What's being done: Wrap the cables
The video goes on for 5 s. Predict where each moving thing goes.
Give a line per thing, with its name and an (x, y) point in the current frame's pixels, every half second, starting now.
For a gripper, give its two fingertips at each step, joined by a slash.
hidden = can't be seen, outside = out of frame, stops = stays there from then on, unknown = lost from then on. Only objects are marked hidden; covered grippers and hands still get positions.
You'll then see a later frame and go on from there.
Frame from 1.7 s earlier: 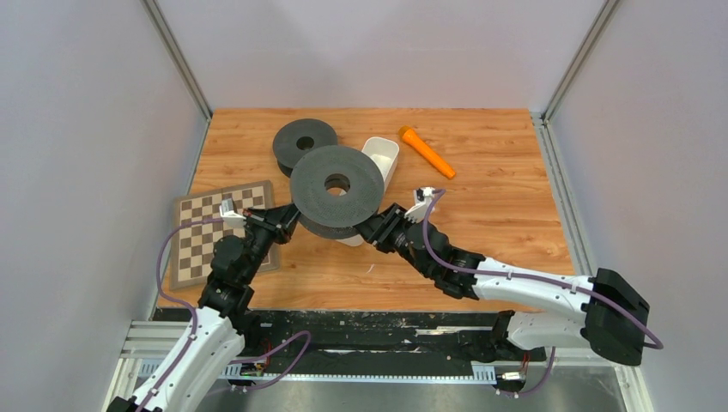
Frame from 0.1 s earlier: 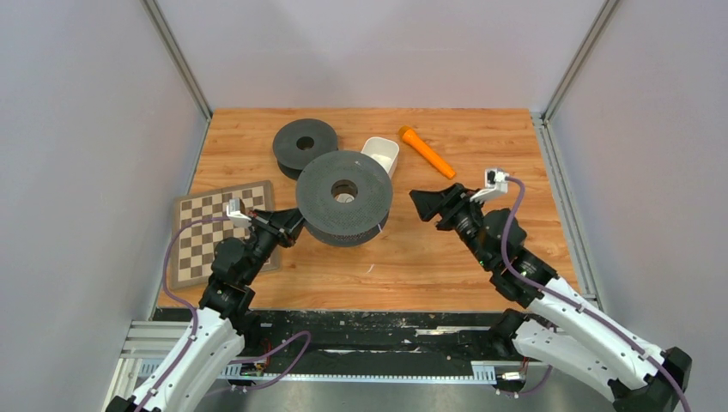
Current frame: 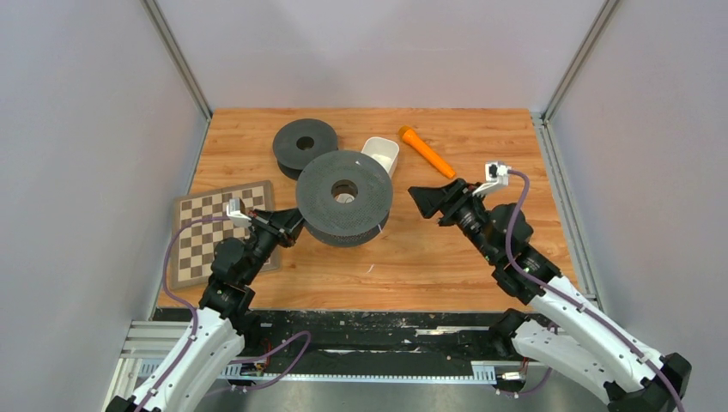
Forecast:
dark grey spool: (344, 197) (350, 202) (366, 201) (430, 189) (488, 194) (500, 202) stops
dark grey spool: (306, 149) (306, 149) (306, 149) (306, 149) (306, 149) (306, 149) (306, 149) (306, 149) (306, 149) (307, 147) (292, 144)
robot's left gripper: (309, 205)/(309, 205) (316, 208)/(316, 208) (322, 214)/(322, 214) (317, 217)/(316, 214) (312, 215)/(316, 212) (305, 216)/(315, 216) (266, 192)/(284, 190) (258, 161)/(271, 152) (270, 163)/(278, 154) (279, 157)/(284, 148) (277, 135)/(277, 135)
robot's right gripper: (410, 189)/(425, 191) (382, 204)/(388, 203) (390, 209)/(390, 210) (449, 182)/(449, 183) (519, 196)/(519, 197) (523, 193)/(522, 203) (546, 194)/(555, 217) (479, 166)/(499, 176) (398, 204)/(420, 203) (387, 195)/(410, 193) (380, 204)/(402, 201)

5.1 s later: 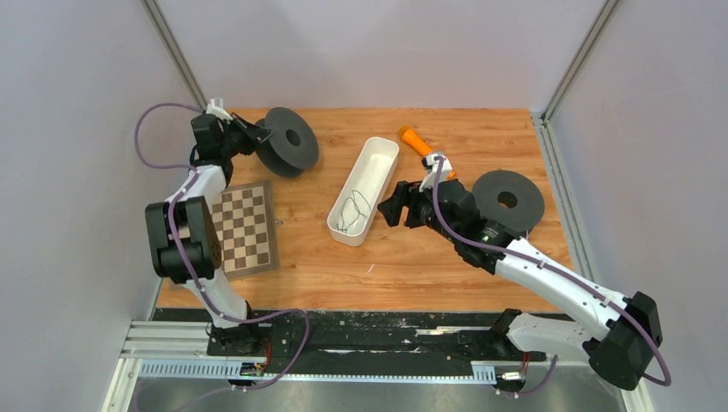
dark grey spool: (287, 142) (291, 151) (290, 194) (299, 225) (318, 235) (332, 243) (329, 245) (322, 249) (316, 255) stops
thin dark cable: (354, 212) (354, 212) (354, 212) (355, 210) (386, 144) (416, 183) (431, 233) (433, 243) stops
robot's left gripper: (273, 131)/(273, 131) (281, 143)/(281, 143) (282, 196)/(282, 196) (289, 219)/(289, 219) (303, 230)/(303, 230) (316, 236)/(316, 236) (316, 238)/(316, 238) (310, 239)/(310, 239) (314, 244)/(314, 244) (311, 239)/(317, 242) (314, 241)/(324, 247)
robot's right gripper: (380, 205)/(403, 201) (367, 198)/(380, 191) (359, 197)/(371, 190) (362, 195)/(362, 195) (400, 107)/(401, 107) (441, 140)/(441, 140) (427, 206)/(438, 205) (421, 224)/(434, 224) (418, 231)/(430, 230) (418, 233)/(431, 232) (416, 239)/(428, 237)

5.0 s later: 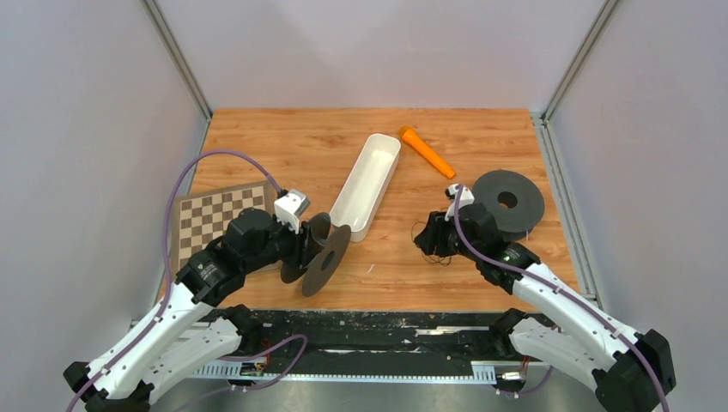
thin dark cable: (432, 244) (432, 244) (433, 244) (421, 241) (407, 239) (403, 238) (399, 238) (398, 220) (399, 202) (399, 211) (382, 221)
robot's left gripper: (314, 241)/(324, 247) (318, 237)/(329, 244) (313, 216)/(327, 224) (308, 206)/(324, 215) (349, 200)/(362, 215) (380, 192)/(388, 209) (389, 201)/(389, 201) (389, 189)/(389, 189) (374, 175)/(374, 175) (372, 181)/(372, 181) (370, 181)/(370, 181)
robot's right gripper: (416, 240)/(427, 238) (417, 246)/(428, 244) (417, 223)/(433, 219) (418, 208)/(419, 208) (408, 192)/(409, 192) (405, 197)/(405, 196) (405, 204)/(410, 199) (385, 219)/(397, 214) (436, 191)/(453, 192) (421, 196)/(438, 191) (404, 212)/(414, 201)

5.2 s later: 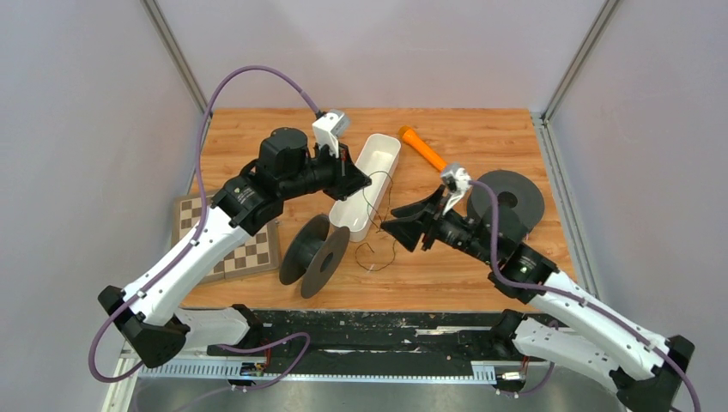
thin dark cable: (377, 224) (379, 225) (381, 226) (381, 228) (381, 229) (385, 236) (389, 242) (388, 242) (388, 240) (389, 241) (398, 244)
robot's left gripper: (371, 181)/(371, 181) (371, 181)/(371, 181) (341, 188)/(353, 204) (353, 211)/(356, 234) (361, 212)/(364, 232) (366, 224)/(366, 224) (369, 218)/(373, 230) (388, 228)/(392, 245) (399, 226)/(403, 243) (409, 233)/(410, 235) (401, 223)/(401, 223)
robot's right gripper: (382, 222)/(391, 211) (368, 223)/(372, 220) (380, 207)/(380, 207) (373, 207)/(374, 207) (371, 209)/(371, 209) (386, 215)/(391, 216) (400, 213)/(400, 213) (396, 202)/(396, 202) (404, 197)/(404, 198) (408, 198)/(408, 198) (422, 216)/(427, 220)

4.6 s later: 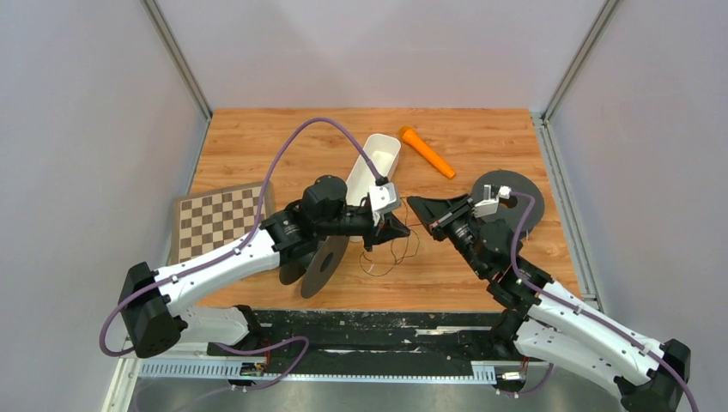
thin dark cable: (389, 241) (400, 244) (417, 243) (415, 247) (406, 255) (403, 253) (402, 253) (402, 255) (398, 260) (389, 268) (379, 278)
robot's left gripper: (410, 234)/(410, 234) (398, 218)/(398, 218) (386, 212)/(386, 212) (380, 215)/(380, 215) (380, 217)/(380, 217) (377, 218)/(377, 218) (374, 218)/(374, 218) (364, 222)/(364, 222) (346, 229)/(353, 237) (283, 217)/(304, 229) (279, 227)/(303, 239)
robot's right gripper: (409, 198)/(409, 199) (424, 221)/(430, 223) (428, 223)/(443, 210) (434, 187)/(460, 176) (394, 234)/(408, 210) (392, 223)/(407, 200) (384, 212)/(392, 201) (388, 199)/(389, 198) (369, 204)/(369, 204) (333, 208)/(333, 208) (313, 229)/(313, 228)

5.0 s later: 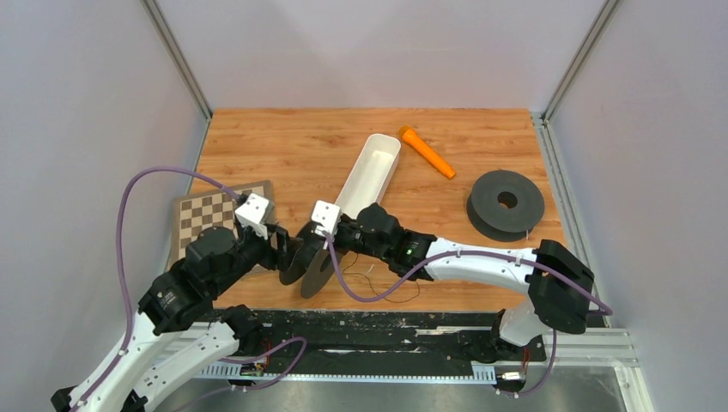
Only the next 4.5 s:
dark grey spool: (314, 256) (310, 261) (306, 266) (316, 266) (327, 266) (337, 266) (329, 274) (319, 283) (310, 292) (309, 306)
thin dark cable: (379, 278) (377, 279) (374, 281) (381, 278) (387, 276) (394, 273) (392, 275) (387, 276) stops
robot's left gripper: (279, 226)/(303, 239) (281, 238)/(302, 247) (285, 239)/(297, 244) (311, 243)/(311, 243) (334, 229)/(334, 229) (323, 235)/(331, 241) (321, 242)/(332, 251) (326, 245)/(337, 253) (310, 235)/(324, 246) (295, 248)/(309, 260)
robot's right gripper: (313, 228)/(313, 228) (315, 228)/(315, 227) (318, 230)/(319, 229) (332, 231)/(332, 230) (364, 217)/(364, 217) (357, 229)/(357, 229) (357, 240)/(358, 239) (351, 245)/(352, 244) (351, 243)/(351, 242) (363, 236)/(364, 235)

